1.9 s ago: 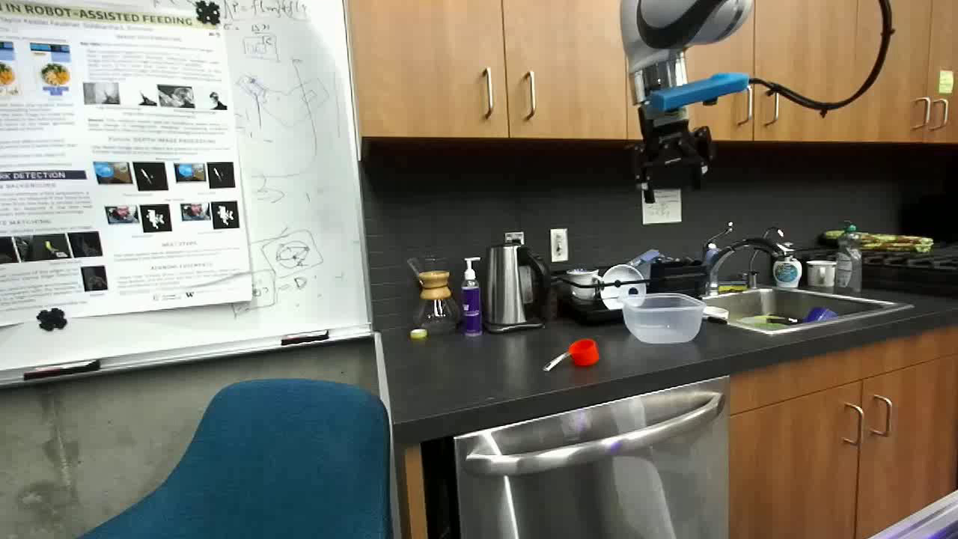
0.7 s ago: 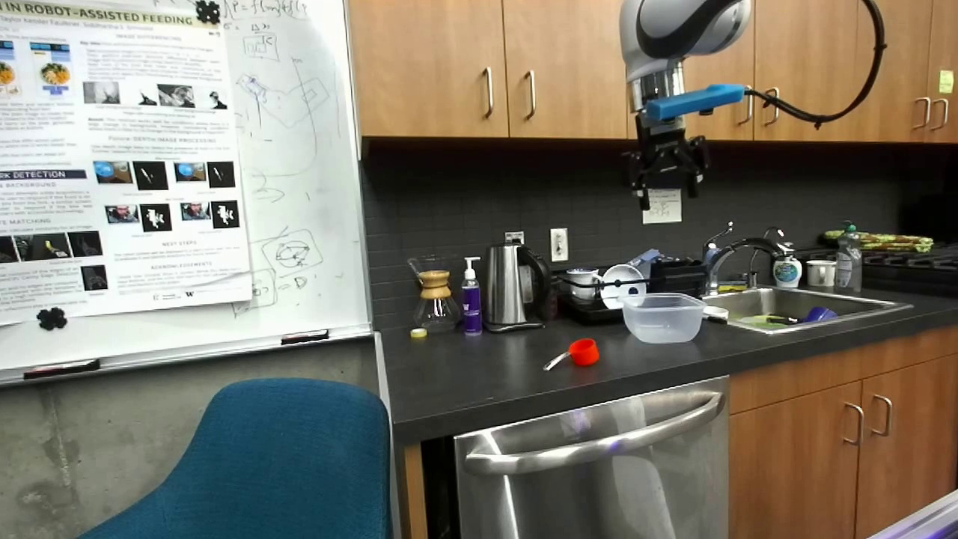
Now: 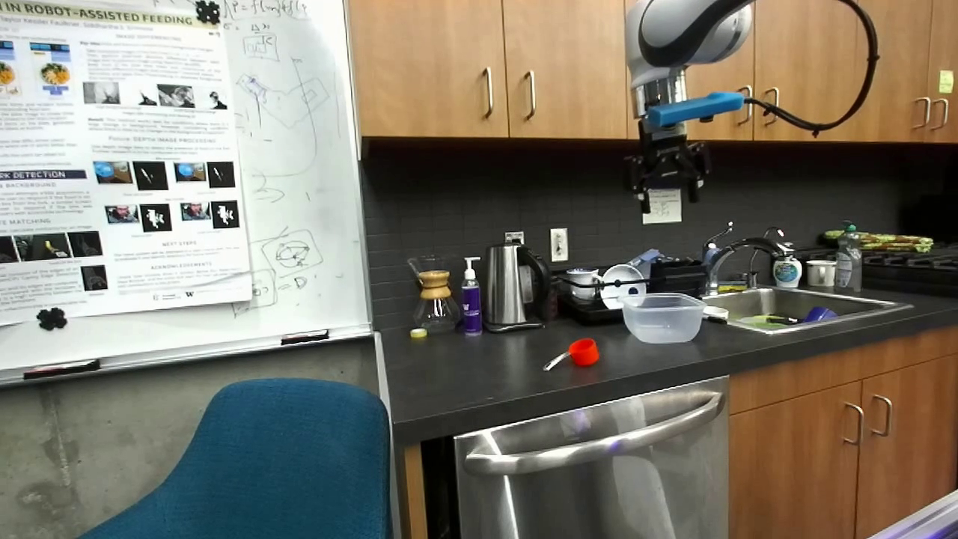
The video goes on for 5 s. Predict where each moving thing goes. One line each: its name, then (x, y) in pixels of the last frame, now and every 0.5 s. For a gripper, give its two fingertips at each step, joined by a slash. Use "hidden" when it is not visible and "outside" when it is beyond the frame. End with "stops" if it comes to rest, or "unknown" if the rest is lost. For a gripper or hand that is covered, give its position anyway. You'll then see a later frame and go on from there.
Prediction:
gripper: (691, 206)/(647, 216) (695, 206)/(651, 215) (692, 208)/(645, 211) (683, 212)/(637, 215) (668, 220)/(624, 223) (655, 228)/(612, 231) (640, 233)/(600, 237) (624, 240)/(585, 245) (609, 251)/(569, 256) (605, 257)/(565, 262) (611, 270)/(573, 275)

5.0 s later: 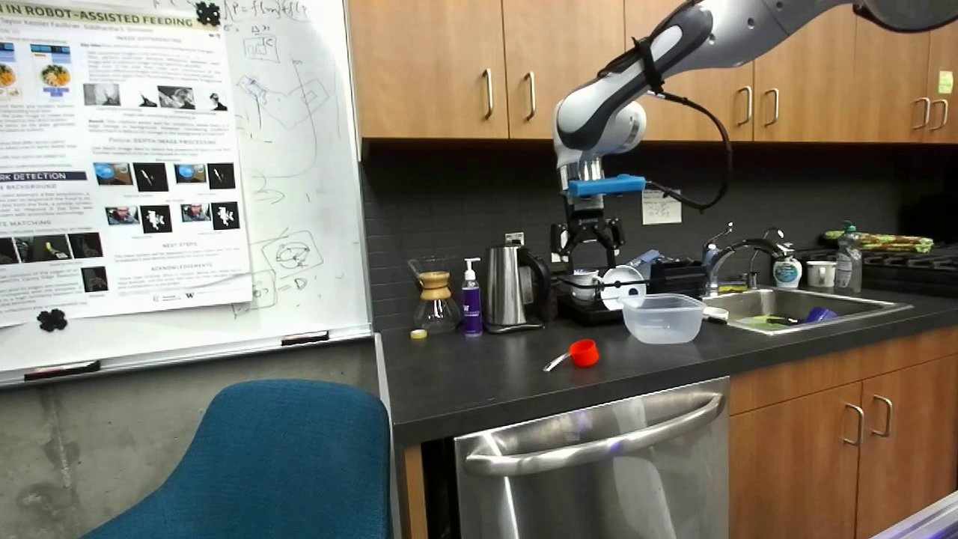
gripper: (611, 270)/(573, 275) (617, 271)/(580, 276) (611, 279)/(574, 283) (604, 296)/(568, 300) (600, 297)/(565, 300) (601, 303)/(565, 306) (591, 321)/(556, 325) (589, 339)/(552, 344) (601, 341)/(562, 346) (611, 336)/(573, 341) (614, 332)/(576, 339)

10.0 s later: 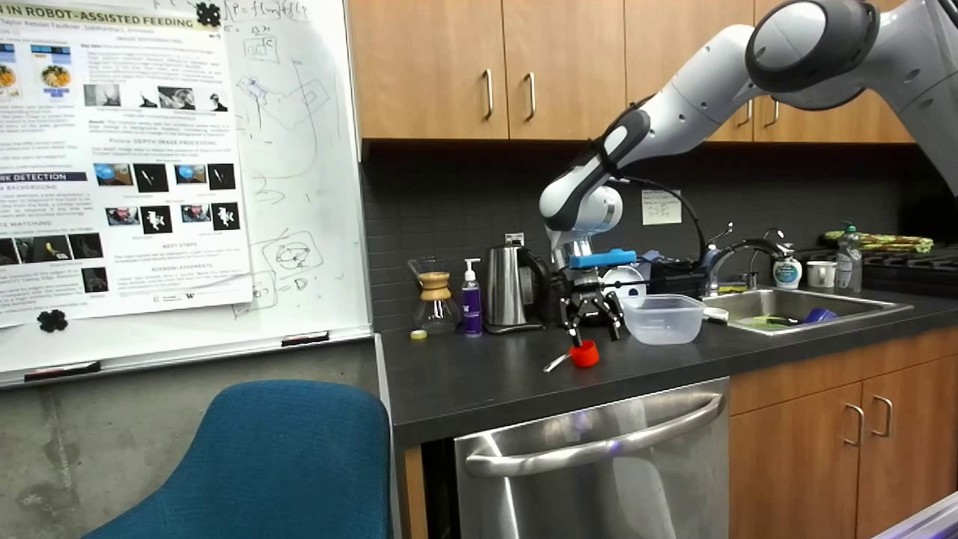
gripper: (615, 341)/(581, 347) (619, 347)/(585, 353) (617, 347)/(580, 349) (617, 347)/(580, 349) (620, 348)/(583, 350) (627, 347)/(590, 348) (626, 348)/(589, 349) (626, 348)/(590, 350) (616, 355)/(598, 355) stops

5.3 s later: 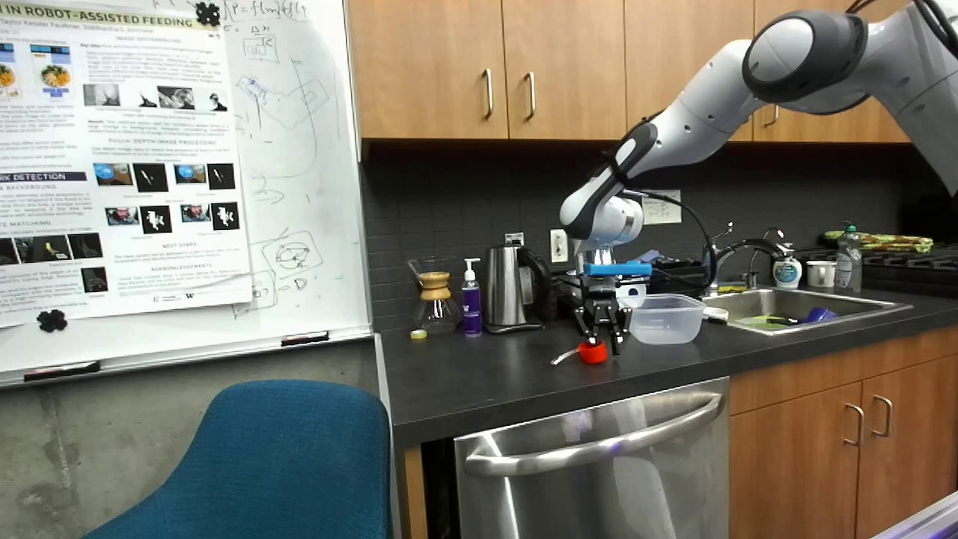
red measuring cup with metal handle: (587, 353) (589, 352) (592, 351) (596, 339) (602, 321) (611, 312) (623, 307) (635, 301) (646, 295) (655, 290) (645, 308)
gripper: (616, 355)/(598, 355) (614, 356)/(600, 356) (610, 356)/(608, 356) (612, 346)/(609, 346) (621, 324)/(618, 324) (623, 323)/(620, 323) (639, 316)/(636, 316) (648, 308)/(645, 307) (661, 307)/(658, 306) (671, 301)/(668, 300) (661, 322)/(658, 321)

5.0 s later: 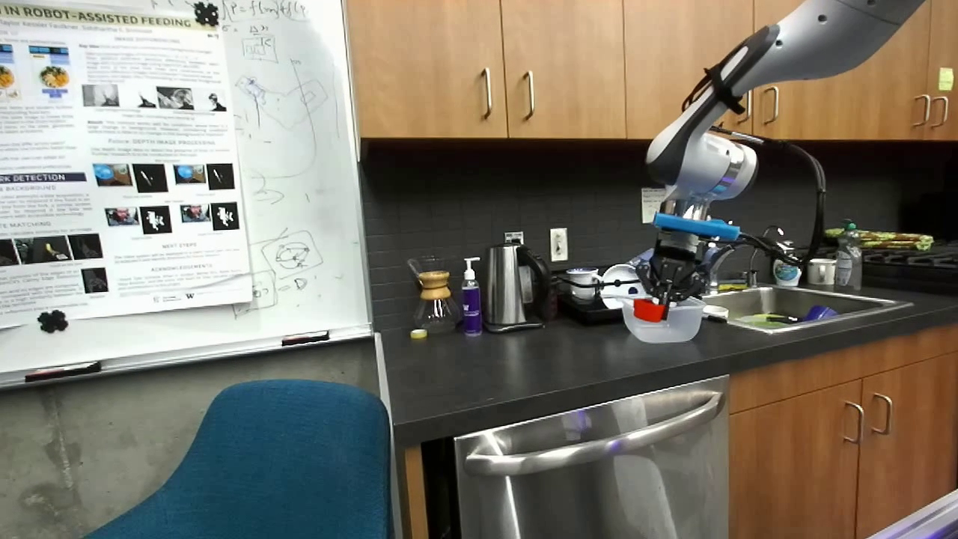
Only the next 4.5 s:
red measuring cup with metal handle: (645, 308) (669, 318) (697, 292) (727, 272) (725, 278) (695, 299) (665, 320) (641, 324) (633, 311) (635, 296)
gripper: (661, 322)/(658, 321) (685, 331)/(681, 330) (714, 304)/(710, 303) (740, 286)/(737, 285) (761, 279)/(757, 278) (715, 301)/(711, 300) (677, 331)/(674, 330) (658, 344)/(654, 343) (645, 320)/(641, 319) (651, 306)/(647, 306)

